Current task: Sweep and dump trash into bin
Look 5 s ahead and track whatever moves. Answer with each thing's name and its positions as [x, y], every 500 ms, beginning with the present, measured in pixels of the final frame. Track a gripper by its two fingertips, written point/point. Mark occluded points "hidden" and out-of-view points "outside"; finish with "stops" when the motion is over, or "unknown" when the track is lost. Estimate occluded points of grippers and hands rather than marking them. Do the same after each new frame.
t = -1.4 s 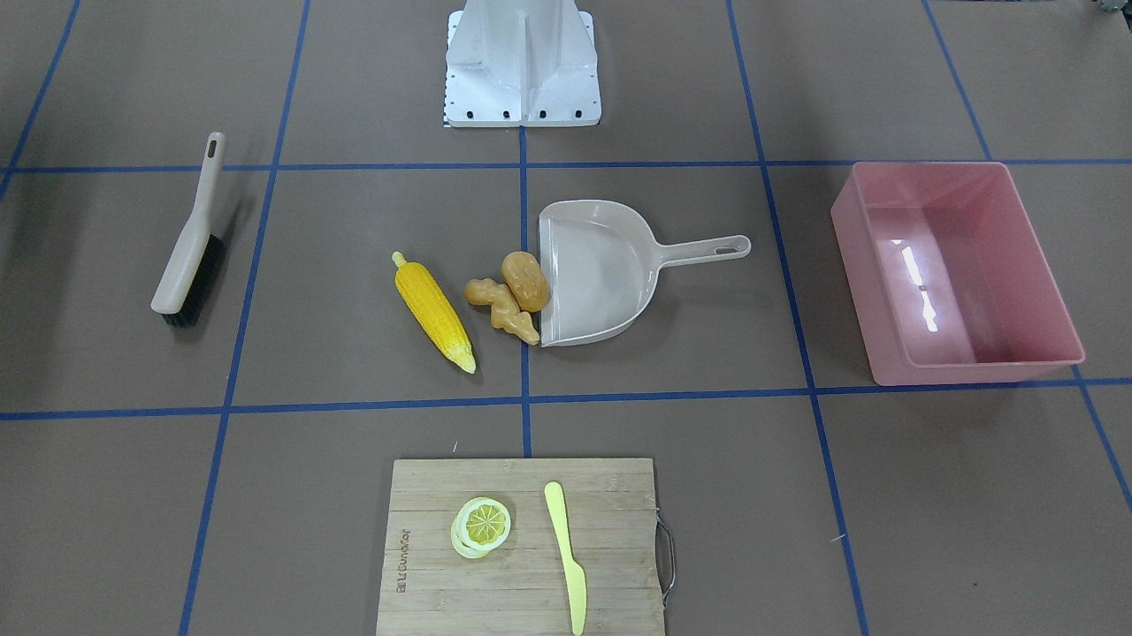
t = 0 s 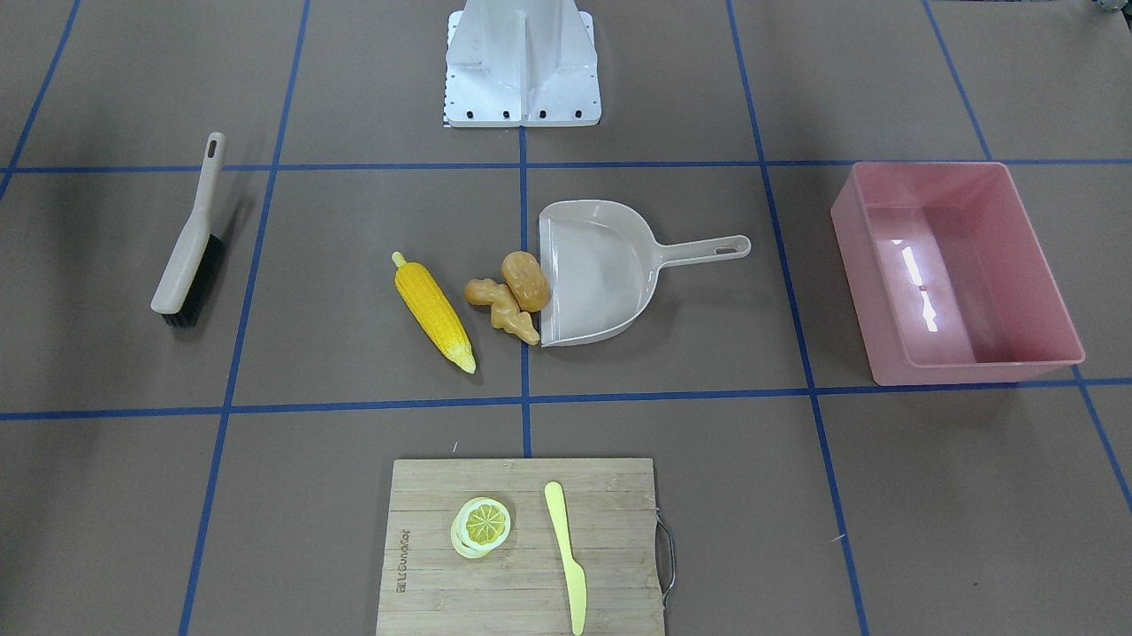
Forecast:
white hand brush with black bristles: [191, 247] [191, 247] [191, 247] [191, 247] [191, 247] [188, 248] [183, 248] [178, 249] [234, 276] [308, 301] [364, 295]
robot's left gripper: outside outside outside/[1116, 222] [1083, 278]/[1011, 247] [890, 261]/[841, 213] [769, 241]/[744, 189] [732, 239]/[713, 187] [740, 248]/[718, 195] [737, 262]/[716, 209] [721, 284]/[701, 231] [705, 283]/[688, 230]
robot's right gripper: outside [105, 223]/[33, 227] [183, 193]/[119, 199] [242, 180]/[183, 182] [240, 180]/[182, 181] [237, 183]/[199, 183] [229, 182]/[212, 183] [203, 174]/[184, 176] [213, 200]/[192, 204] [288, 236]/[269, 240] [341, 219]/[323, 223]

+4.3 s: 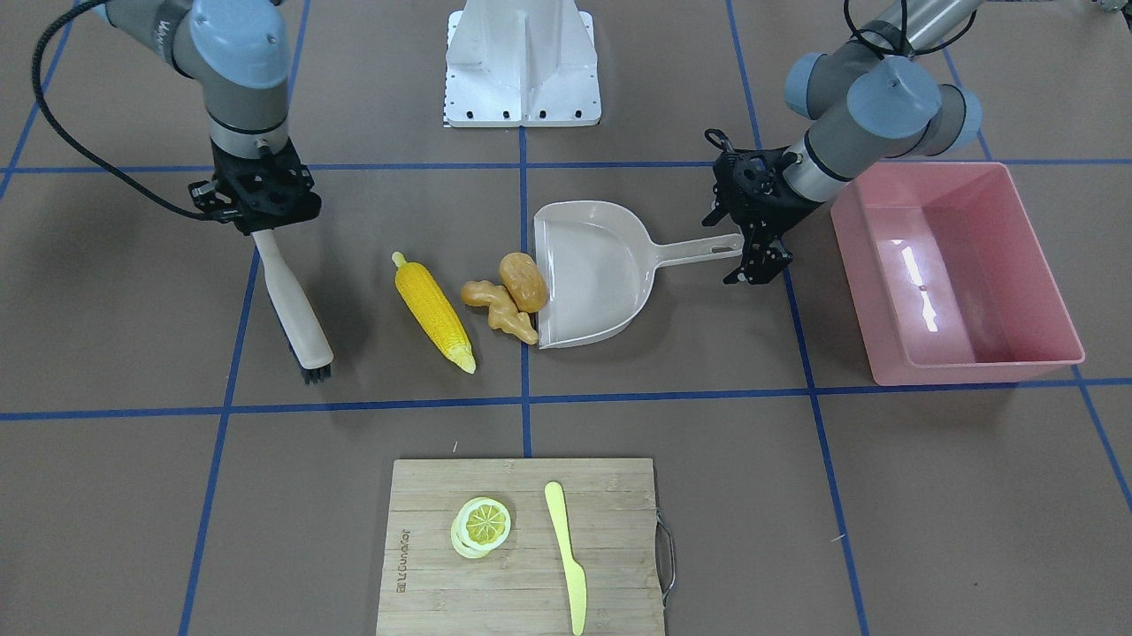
white hand brush with black bristles: [290, 302] [348, 297] [398, 290] [445, 283] [492, 275] [518, 260] [545, 245] [545, 240] [522, 242] [498, 245] [394, 278]
white dustpan: [607, 270] [607, 270] [607, 270] [607, 270] [607, 270] [613, 269] [618, 267] [623, 270] [626, 276] stops
yellow corn cob: [433, 313] [433, 313] [460, 304] [491, 294] [522, 284] [546, 272] [571, 260] [581, 258] [579, 265] stops
brown potato: [524, 283] [524, 283] [536, 268] [551, 251] [566, 235] [588, 230] [609, 226] [617, 228] [614, 234] stops
tan ginger root: [501, 311] [501, 311] [519, 305] [540, 298] [561, 291] [585, 287] [608, 283] [620, 285] [622, 292] stops
robot's left gripper: [725, 280]/[705, 227] [709, 284]/[691, 231] [705, 285]/[687, 233] [706, 287]/[688, 235] [707, 286]/[689, 235] [709, 286]/[691, 235] [709, 287]/[692, 239] [702, 279]/[695, 259] [701, 278]/[694, 259] stops
robot's right gripper: [267, 226]/[247, 230] [326, 229]/[307, 234] [364, 202]/[348, 207] [409, 209]/[394, 214] [467, 213]/[452, 218] [512, 195]/[497, 199] [545, 179]/[530, 183] [563, 176]/[547, 180] [549, 182]/[532, 186] [507, 168]/[490, 172] [426, 196]/[408, 199]

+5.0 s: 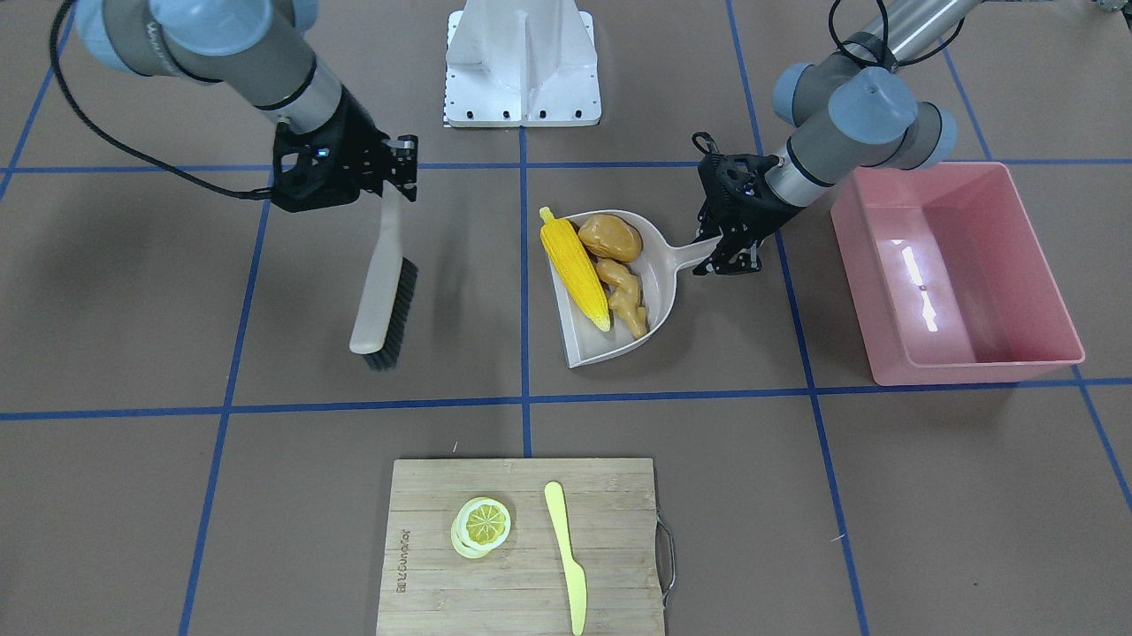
white hand brush with black bristles: [384, 281] [263, 278] [141, 275] [64, 274] [48, 276] [55, 282] [62, 289] stops
white dustpan: [630, 281] [629, 274] [628, 267] [672, 271] [771, 272] [881, 242] [990, 212] [1049, 190] [1056, 181] [1051, 178] [1046, 175]
yellow corn cob: [575, 269] [572, 262] [569, 256] [612, 262] [712, 268] [825, 246] [938, 224] [997, 210] [986, 219] [936, 249] [887, 278]
brown potato: [610, 238] [608, 231] [606, 223] [646, 226] [738, 226] [838, 201] [938, 176] [995, 159] [995, 176] [967, 228] [940, 279]
tan ginger root: [623, 297] [622, 291] [621, 286] [668, 289] [772, 287] [884, 254] [996, 221] [1058, 201] [1053, 213] [1013, 255] [973, 298]
robot's left gripper: [694, 273]/[688, 254] [691, 263]/[684, 244] [682, 254]/[675, 234] [729, 261]/[720, 240] [853, 243]/[837, 224] [970, 192]/[950, 175] [1050, 146]/[1027, 133] [1100, 125]/[1075, 114] [1106, 108]/[1082, 96] [1106, 101]/[1083, 87] [1110, 102]/[1087, 88]
robot's right gripper: [414, 200]/[396, 203] [262, 231]/[243, 234] [147, 222]/[127, 225] [92, 189]/[72, 190] [78, 208]/[58, 209] [79, 218]/[59, 219] [90, 223]/[71, 224] [93, 225]/[74, 226] [105, 223]/[60, 226] [95, 236]/[29, 244] outside

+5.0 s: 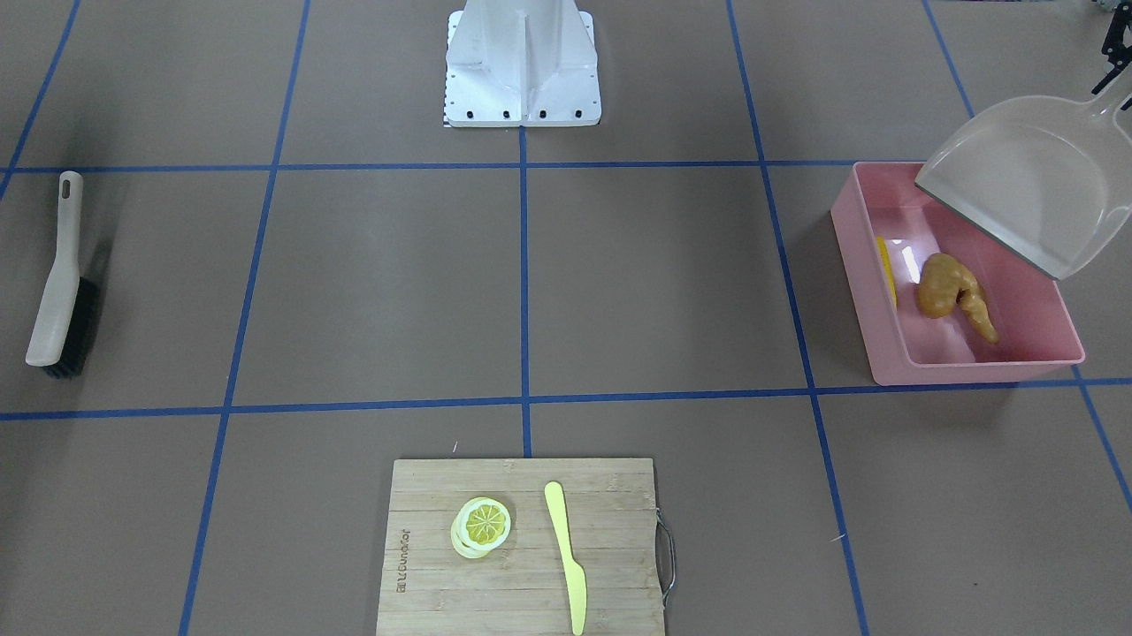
white dustpan: [1045, 175] [985, 190] [921, 205] [771, 210] [643, 228] [611, 237] [605, 244] stops
brown potato: [937, 284] [949, 292] [960, 299] stops
robot's left gripper: [1111, 102]/[1087, 88] [1100, 117]/[1077, 101] [1002, 160]/[983, 142] [848, 195]/[838, 175] [705, 231]/[702, 212] [667, 244]/[666, 225] [669, 247]/[667, 227] [677, 257]/[672, 219] [721, 268]/[708, 216] [874, 275]/[840, 222] [1097, 233]/[1031, 200]

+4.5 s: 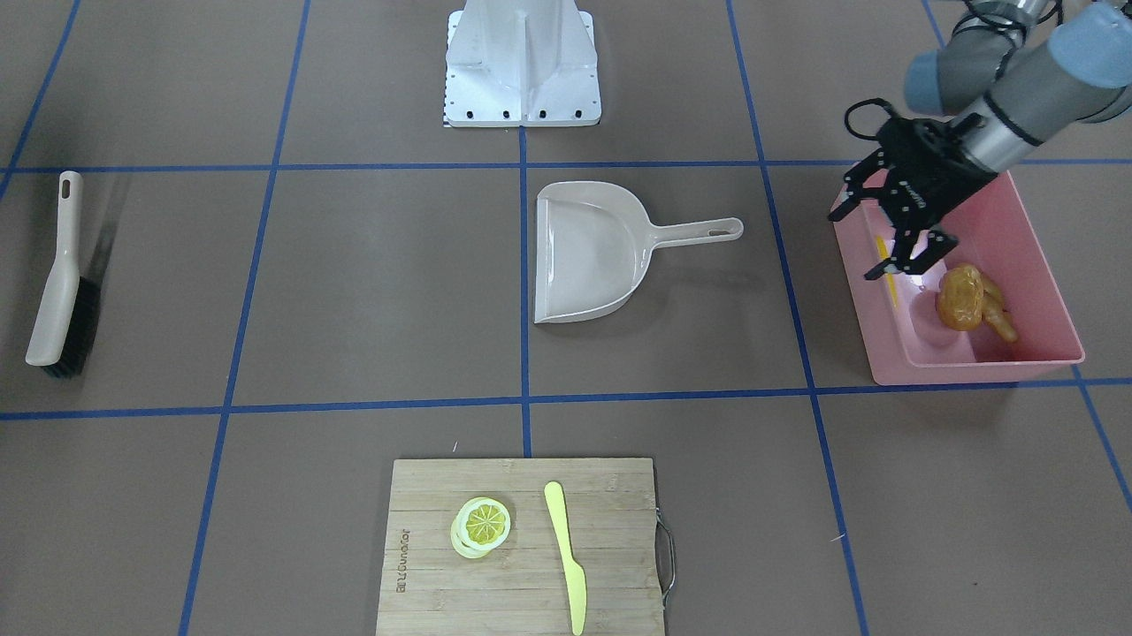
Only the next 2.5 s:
robot's left gripper: [869, 276]/[835, 222] [1092, 234]/[1027, 201] outside outside outside outside

